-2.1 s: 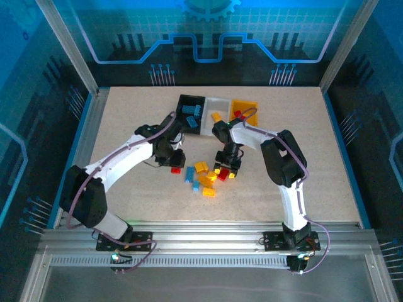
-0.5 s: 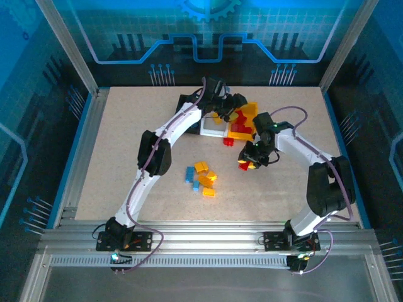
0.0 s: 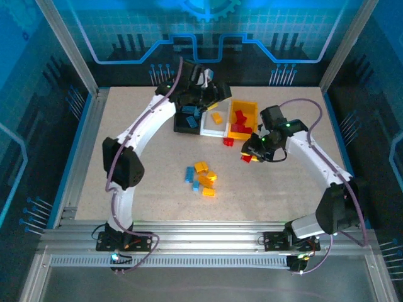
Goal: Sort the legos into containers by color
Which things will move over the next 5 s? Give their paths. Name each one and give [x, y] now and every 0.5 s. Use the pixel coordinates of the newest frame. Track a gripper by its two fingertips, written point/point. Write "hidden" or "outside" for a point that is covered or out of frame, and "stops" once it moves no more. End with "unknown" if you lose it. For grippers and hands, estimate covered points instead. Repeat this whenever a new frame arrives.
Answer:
long red lego brick: [247, 157] [263, 126] [259, 115] [253, 113] [247, 123] hidden hidden hidden hidden hidden hidden
small red lego brick: [229, 142] [229, 142] [229, 142] [229, 142] [229, 142] hidden hidden hidden hidden [230, 142] [237, 137]
robot's left gripper: [217, 104]/[230, 97] [199, 130]/[218, 123] [176, 151]/[195, 142] [163, 162]/[183, 150] [161, 165]/[182, 154] [157, 169]/[179, 163] [156, 177]/[177, 172] [149, 186]/[169, 175] [150, 185]/[171, 174] [153, 182]/[174, 172] [161, 181]/[182, 171]
robot's right gripper: [244, 153]/[249, 157] [260, 122]/[265, 126] [260, 110]/[265, 113] [250, 104]/[255, 106] [246, 103]/[258, 108] [218, 153]/[233, 153] [219, 162]/[233, 163] [222, 148]/[237, 150] [221, 140]/[233, 142] [224, 143]/[233, 144] [235, 133]/[245, 135]

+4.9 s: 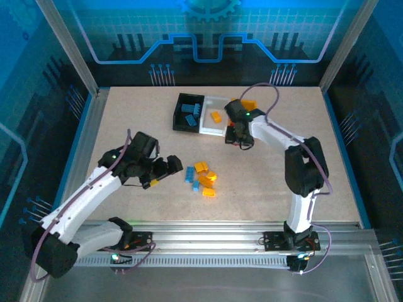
small red lego brick: [236, 142] [241, 118] [241, 121] hidden [241, 121] [241, 121] hidden hidden [241, 121] stops
small yellow lego brick: [205, 166] [205, 166] [205, 166] [205, 166] [205, 166] [208, 165] [213, 161] [217, 157] [224, 118] [215, 115] [215, 124]
robot's left gripper: [159, 180]/[180, 170] [166, 187]/[189, 180] [164, 189]/[186, 182] [163, 186]/[184, 177] [161, 184]/[181, 173] [157, 186]/[176, 174] [157, 187]/[176, 175] [155, 190]/[174, 178] [156, 192]/[175, 180] [156, 196]/[175, 183] [158, 193]/[177, 181]
robot's right gripper: [231, 141]/[241, 142] [239, 117]/[249, 119] [238, 119]/[251, 123] [217, 150]/[229, 151] [204, 171]/[214, 169] [208, 169]/[215, 167] [208, 167]/[213, 166] [211, 163]/[214, 162] [225, 115]/[227, 116] [213, 112]/[218, 115] [210, 116]/[219, 120]

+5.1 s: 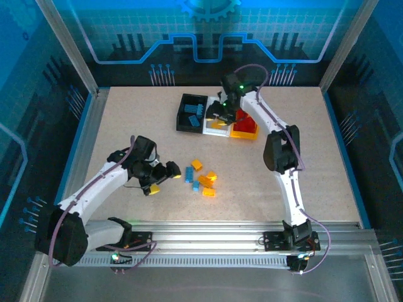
small yellow lego brick: [196, 165] [196, 165] [197, 165] [199, 165] [204, 155] [213, 131] [220, 111] [217, 118] stops
robot's left gripper: [160, 189]/[178, 177] [160, 182]/[177, 170] [155, 184]/[173, 171] [154, 185]/[172, 172] [154, 186]/[171, 172] [156, 187]/[173, 173] [159, 190]/[176, 176] [160, 190]/[177, 177] [167, 185]/[185, 175] [178, 176]/[195, 173] [179, 180]/[190, 179]
robot's right gripper: [208, 120]/[217, 123] [190, 157]/[201, 153] [189, 165]/[200, 160] [193, 166]/[200, 162] [202, 158]/[208, 156] [222, 118]/[226, 121] [219, 106]/[224, 110] [218, 105]/[224, 111] [214, 127]/[223, 131] [223, 166]/[232, 168] [221, 165]/[230, 167]

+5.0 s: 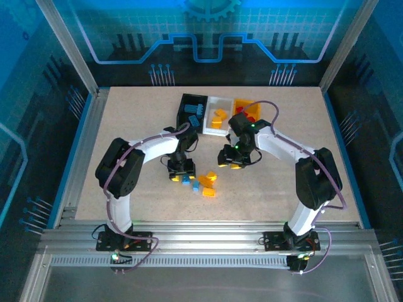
yellow lego brick: [212, 176] [212, 176] [212, 176] [212, 176] hidden [212, 176] [214, 174] [216, 172] [217, 172] [218, 152] [219, 126]
long blue lego brick: [186, 177] [178, 173] [185, 144] [192, 115] [189, 113] [186, 115] stops
robot's left gripper: [179, 180]/[190, 179] [176, 175]/[183, 174] [187, 114]/[192, 111] [189, 109]/[195, 104] [189, 111]/[198, 104] [173, 133]/[184, 125] [164, 156]/[176, 148] [164, 156]/[176, 148] [163, 160]/[175, 152] [162, 161]/[174, 153] [165, 171]/[178, 163]
robot's right gripper: [221, 165]/[230, 167] [219, 165]/[229, 166] [224, 170]/[234, 172] [224, 176]/[234, 177] [220, 180]/[231, 180] [206, 177]/[218, 175] [208, 174]/[219, 173] [211, 169]/[223, 169] [211, 172]/[222, 171] [215, 169]/[223, 169] [220, 119]/[226, 122]

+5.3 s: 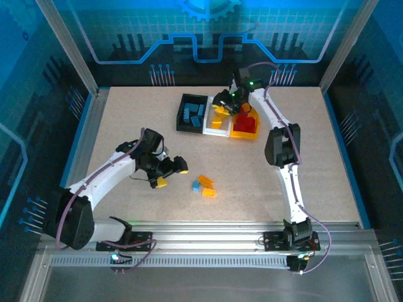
small blue lego brick: [196, 186] [196, 186] [196, 186] [195, 186] [187, 158] [182, 132] [191, 114] stops
robot's left gripper: [167, 183]/[186, 172] [172, 188]/[192, 179] [186, 187]/[201, 185] [189, 187]/[199, 186] [189, 186]/[194, 186] [180, 120]/[184, 117] [190, 110]/[196, 103] [191, 109]/[197, 100] [189, 106]/[196, 97] [175, 145]/[188, 136] [162, 173]/[179, 161]
robot's right gripper: [214, 106]/[221, 111] [216, 110]/[225, 116] [227, 149]/[237, 154] [230, 159]/[241, 163] [230, 158]/[241, 162] [231, 162]/[242, 167] [237, 174]/[248, 179] [235, 179]/[247, 183] [233, 176]/[245, 180] [216, 173]/[229, 174] [201, 176]/[214, 174]

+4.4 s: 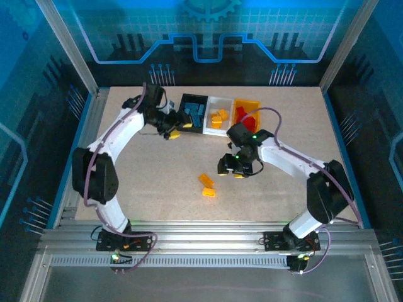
long orange-yellow lego brick: [207, 181] [207, 181] [207, 181] [210, 180] [210, 166] [218, 130] [219, 110] [215, 107] [213, 109] stops
robot's left gripper: [180, 134]/[190, 126] [163, 171]/[180, 159] [161, 174]/[178, 162] [161, 172]/[178, 160] [160, 169]/[177, 156] [163, 177]/[179, 166] [161, 182]/[178, 174] [159, 185]/[177, 177] [159, 180]/[177, 173] stops
robot's right gripper: [222, 174]/[234, 176] [203, 174]/[216, 173] [201, 177]/[213, 173] [203, 180]/[212, 176] [205, 163]/[210, 161] [215, 124]/[221, 126] [220, 103]/[225, 107] [218, 95]/[224, 102] [213, 95]/[221, 102] [196, 130]/[210, 133] [190, 180]/[207, 179]

